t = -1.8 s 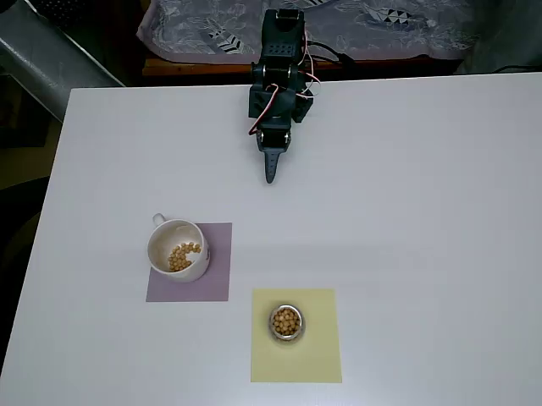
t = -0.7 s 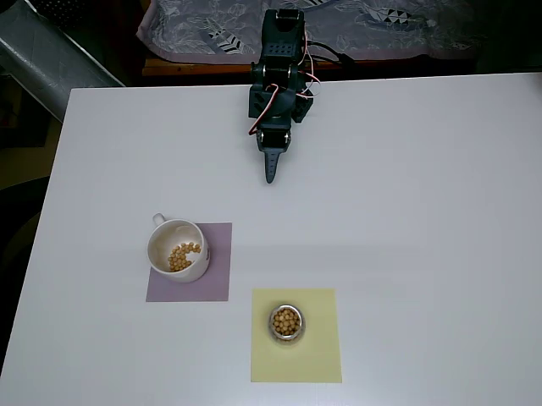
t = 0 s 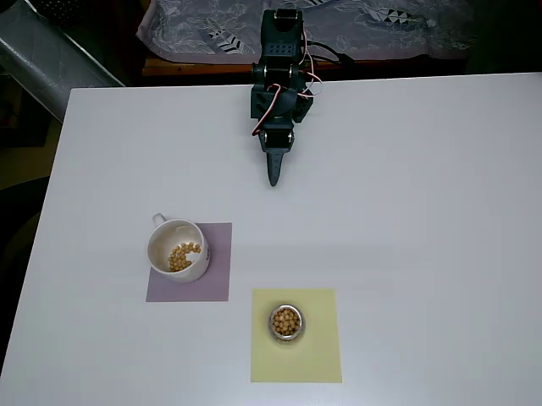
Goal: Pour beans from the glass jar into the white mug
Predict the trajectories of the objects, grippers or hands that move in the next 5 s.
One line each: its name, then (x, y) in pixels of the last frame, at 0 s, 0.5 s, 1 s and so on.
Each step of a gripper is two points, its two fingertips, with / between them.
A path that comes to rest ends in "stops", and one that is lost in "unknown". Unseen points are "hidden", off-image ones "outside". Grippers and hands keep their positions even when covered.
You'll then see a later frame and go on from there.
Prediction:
glass jar of beans: (286, 323) (286, 323) (286, 323) (287, 324) (289, 326) (286, 326) (279, 323) (266, 300) (239, 270) (220, 255) (213, 248)
gripper: (272, 185)/(272, 187) (259, 168)/(300, 187) (252, 217)/(327, 230) (267, 274)/(343, 277) (268, 317)/(339, 321) (259, 334)/(319, 339) (271, 335)/(302, 338) (258, 320)/(289, 325) (239, 283)/(265, 289) (221, 269)/(236, 275) (219, 263)/(223, 268)

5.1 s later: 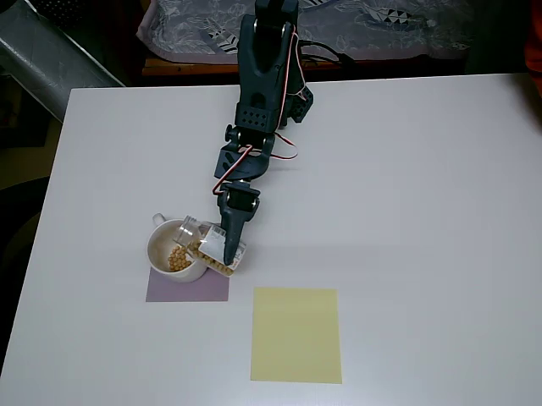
glass jar of beans: (212, 247) (215, 252) (218, 257) (219, 262) (215, 265) (212, 267) (211, 268) (211, 270) (210, 270) (207, 270) (206, 267)
gripper: (220, 262)/(223, 268) (229, 266)/(229, 272) (233, 273)/(229, 280) (235, 279)/(226, 286) (231, 281)/(217, 289) (230, 283)/(212, 290) (229, 285)/(209, 292) (231, 287)/(210, 294) (230, 289)/(207, 296) (224, 287)/(201, 293) (223, 285)/(210, 295)

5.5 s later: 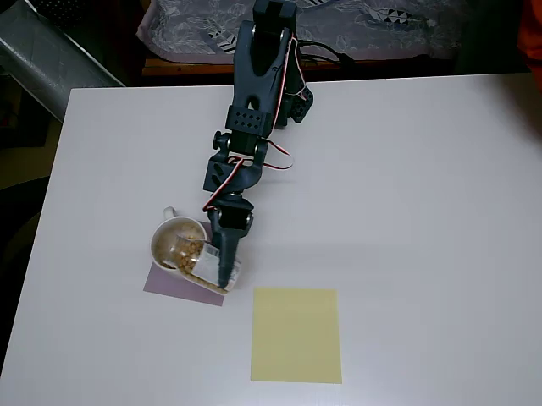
glass jar of beans: (205, 264) (248, 267) (281, 284) (292, 303) (294, 317) stops
gripper: (215, 276)/(221, 289) (243, 277)/(274, 284) (267, 296)/(300, 298) (277, 326)/(314, 326) (276, 329)/(334, 329) (273, 305)/(332, 306) (257, 240)/(281, 242) (266, 209)/(272, 217) (277, 195)/(277, 195) (277, 189)/(277, 189) (278, 189)/(278, 189)

